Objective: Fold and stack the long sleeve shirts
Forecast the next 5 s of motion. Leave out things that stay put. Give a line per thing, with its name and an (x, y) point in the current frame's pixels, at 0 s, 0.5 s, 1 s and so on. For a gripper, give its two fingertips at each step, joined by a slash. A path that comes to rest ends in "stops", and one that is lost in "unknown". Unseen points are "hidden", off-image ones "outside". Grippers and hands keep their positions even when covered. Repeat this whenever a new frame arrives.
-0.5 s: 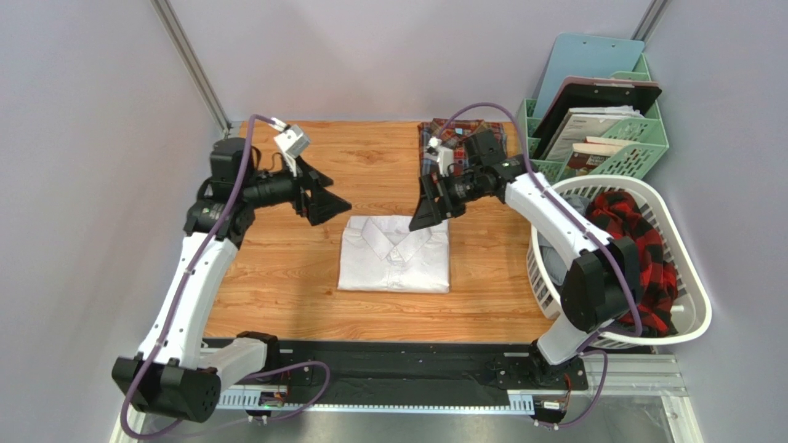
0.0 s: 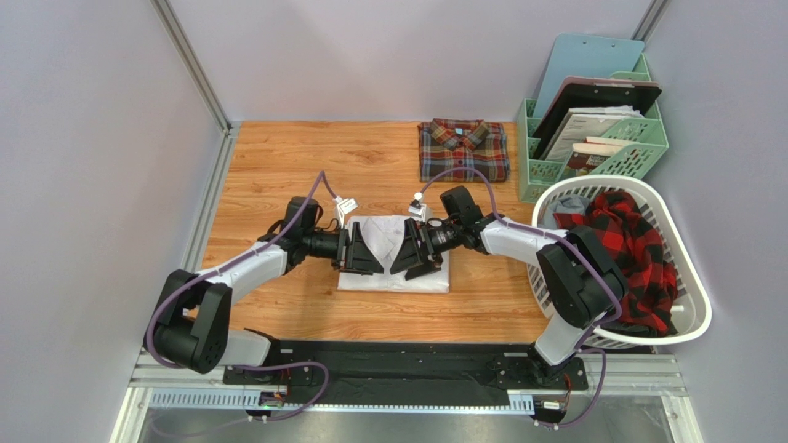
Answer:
robot's left gripper: (374, 272)/(384, 270) (377, 288)/(387, 279) (360, 287)/(371, 273) (360, 240)/(369, 239) (356, 238)/(369, 228) (359, 199)/(370, 209) (416, 273)/(416, 284) (431, 277)/(429, 286) (430, 266)/(430, 266) (430, 257)/(430, 257) (426, 249)/(426, 249)
robot's right gripper: (390, 272)/(403, 278) (394, 288)/(405, 295) (417, 288)/(429, 297) (419, 251)/(429, 255) (409, 237)/(421, 245) (416, 225)/(434, 228) (443, 230)/(467, 237) (443, 233)/(468, 245) (436, 232)/(458, 246) (423, 237)/(443, 254) (411, 226)/(421, 237)

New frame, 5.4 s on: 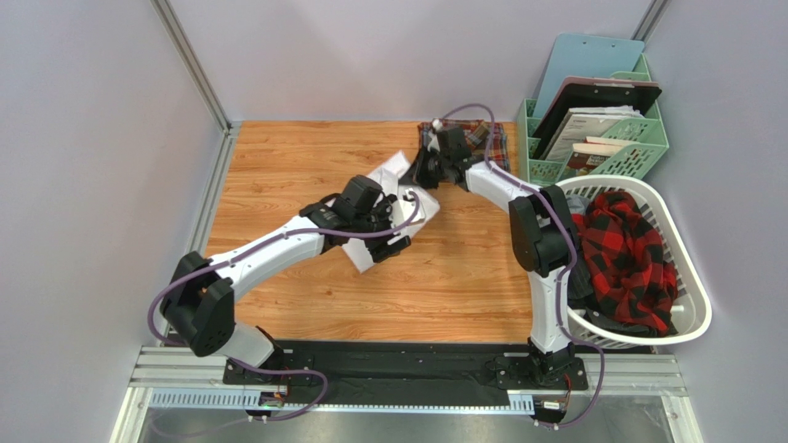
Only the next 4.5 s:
white folded shirt: (392, 212) (407, 155) (426, 148) (437, 136) (450, 135) (461, 138) (465, 141) stops
robot's left gripper: (392, 229)/(400, 254) (358, 236)/(372, 261) (353, 238)/(368, 262) (353, 236)/(368, 260) (352, 236)/(367, 260) (350, 235)/(365, 259) (342, 233)/(359, 255) (337, 231)/(357, 249) (340, 226)/(360, 242) (338, 220)/(358, 234)
robot's right gripper: (402, 185)/(402, 185) (423, 132)/(423, 132) (441, 119)/(441, 119) (449, 105)/(449, 105) (475, 104)/(475, 104) (485, 118)/(485, 118) (477, 123)/(507, 116) (485, 111)/(517, 104) (465, 124)/(494, 116) (443, 192)/(467, 185)

